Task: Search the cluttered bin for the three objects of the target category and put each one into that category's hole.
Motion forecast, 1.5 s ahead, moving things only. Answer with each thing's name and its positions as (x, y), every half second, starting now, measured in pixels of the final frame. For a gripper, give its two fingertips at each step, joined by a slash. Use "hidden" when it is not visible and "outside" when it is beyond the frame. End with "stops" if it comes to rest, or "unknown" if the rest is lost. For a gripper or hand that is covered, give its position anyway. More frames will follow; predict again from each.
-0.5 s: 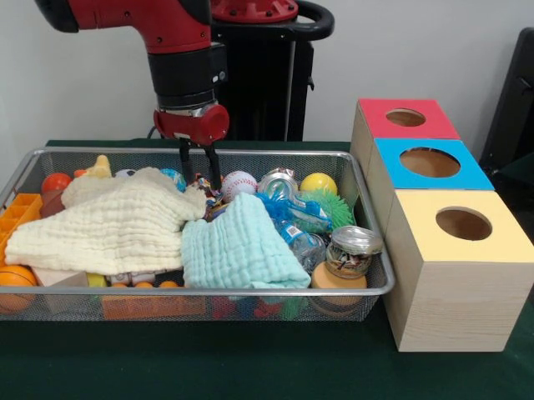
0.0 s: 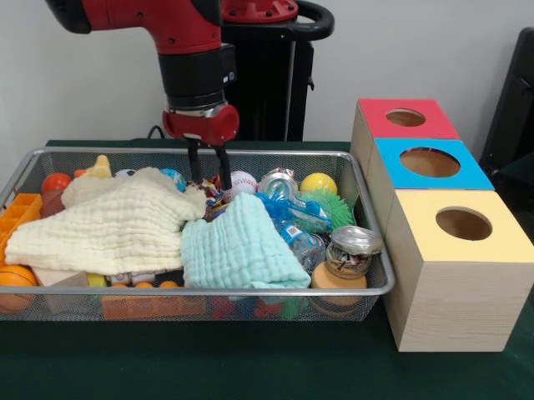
gripper: (220, 186)/(198, 182) (243, 179)/(219, 177) stops

